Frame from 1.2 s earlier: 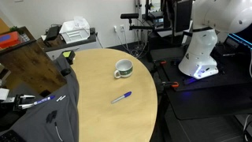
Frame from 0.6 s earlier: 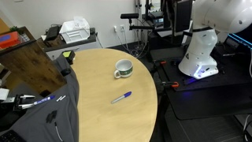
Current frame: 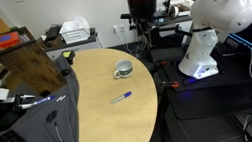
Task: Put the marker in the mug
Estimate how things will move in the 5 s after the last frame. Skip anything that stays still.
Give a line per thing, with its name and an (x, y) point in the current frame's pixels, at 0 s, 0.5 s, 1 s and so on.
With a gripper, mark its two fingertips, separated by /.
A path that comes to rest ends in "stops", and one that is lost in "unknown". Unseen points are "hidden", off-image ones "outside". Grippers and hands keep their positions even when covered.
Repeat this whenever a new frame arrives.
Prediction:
gripper: (140, 36)/(151, 49) (119, 55)/(129, 65) (113, 63)/(121, 72) (113, 64)/(121, 73) (110, 75)/(118, 83) (110, 83)/(118, 92) (110, 83)/(117, 92) (114, 90)/(123, 100) (117, 95)/(124, 106) (116, 98)/(119, 102) (116, 98)/(116, 100)

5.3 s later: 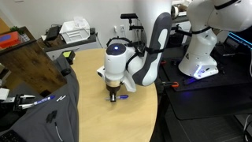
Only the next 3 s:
blue-capped marker: (117, 98) (112, 91) (110, 84) (111, 72) (114, 65) (118, 61) (122, 57)
gripper: (112, 97)/(112, 100) (108, 89)/(107, 91) (107, 80)/(105, 82) (109, 67)/(107, 68) (110, 61)/(108, 63) (117, 56)/(115, 58) (120, 53)/(119, 55)

